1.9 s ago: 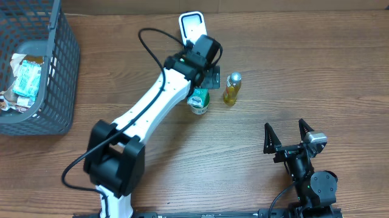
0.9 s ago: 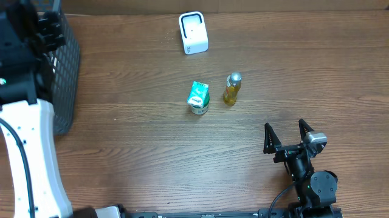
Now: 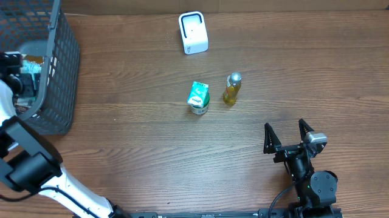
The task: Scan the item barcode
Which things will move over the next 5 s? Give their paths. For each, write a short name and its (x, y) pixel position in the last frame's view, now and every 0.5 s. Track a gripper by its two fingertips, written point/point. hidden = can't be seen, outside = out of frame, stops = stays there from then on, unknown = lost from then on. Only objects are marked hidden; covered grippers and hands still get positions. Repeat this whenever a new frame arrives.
brown and cream snack pouch: (22, 84) (22, 84) (22, 84) (24, 75) (20, 55) (38, 38) (124, 77) (152, 95) (154, 97) (151, 97) (139, 99)
flat teal packet: (27, 79) (27, 79) (27, 79) (27, 71) (26, 62) (50, 31) (122, 73) (154, 91) (157, 93) (156, 94) (146, 96)
robot's left gripper: (11, 89)/(43, 86) (13, 80)/(45, 80) (17, 86)/(48, 87) (28, 87)/(37, 87) outside (34, 41)/(46, 37) (124, 82)/(133, 80) (150, 97)/(158, 97) (151, 97)/(159, 97) (150, 96)/(158, 96) (137, 100)/(145, 100)

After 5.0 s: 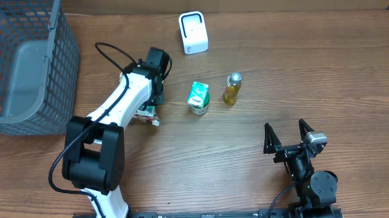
brown and cream snack pouch: (139, 99) (131, 103) (129, 103) (130, 102) (131, 102) (134, 101) (135, 99) (132, 100) stops
flat teal packet: (146, 96) (137, 98) (137, 98) (137, 97) (138, 97) (140, 96) (141, 93) (139, 92) (138, 94) stops
robot's left gripper: (137, 100)/(145, 100) (119, 101)/(144, 100) (120, 101)/(143, 98) (123, 102)/(140, 98) (125, 102)/(141, 97) (126, 101)/(142, 96) (132, 89)/(132, 89) (136, 92)/(136, 92) (129, 94)/(130, 94) (125, 99)/(137, 96) (129, 98)/(138, 96)

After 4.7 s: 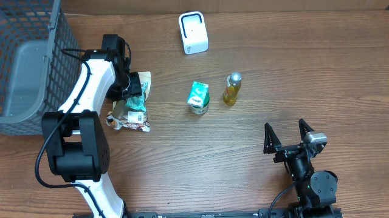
flat teal packet: (138, 96) (139, 96) (141, 96) (142, 97) (143, 97) (146, 96) (154, 95) (160, 98) (166, 101) (168, 104) (167, 106)
robot's left gripper: (127, 97)/(139, 94) (129, 99)/(138, 96) (133, 98)/(134, 97) (135, 98)/(137, 98) (134, 102)/(141, 100) (140, 102)/(140, 102) (148, 100)/(149, 100) (158, 103)/(158, 103) (164, 105)/(164, 105) (163, 105)/(164, 105) (159, 106)/(167, 105)

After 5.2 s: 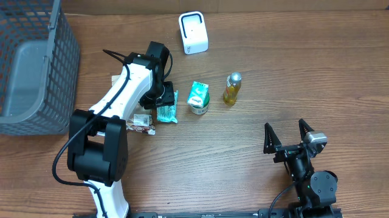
robot's left gripper: (156, 107)/(170, 104) (146, 101)/(167, 99) (158, 99)/(160, 99) (166, 108)/(167, 108) (166, 109)/(168, 108) (165, 108)/(168, 108) (165, 107)/(168, 107) (165, 107)/(167, 107) (164, 112)/(168, 111) (163, 113)/(171, 112) (160, 116)/(172, 115)

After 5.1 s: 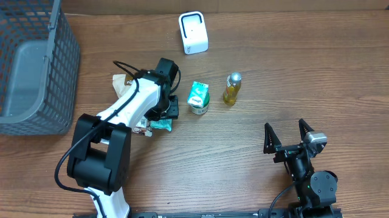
robot's left gripper: (158, 117)/(171, 116) (156, 109)/(163, 109) (152, 118)/(162, 118) (153, 122)/(166, 122) (152, 122)/(166, 122) (148, 102)/(164, 101) (151, 97)/(164, 96) (153, 108)/(166, 107) (154, 112)/(167, 111) (141, 80)/(167, 77) (105, 76)/(135, 70)

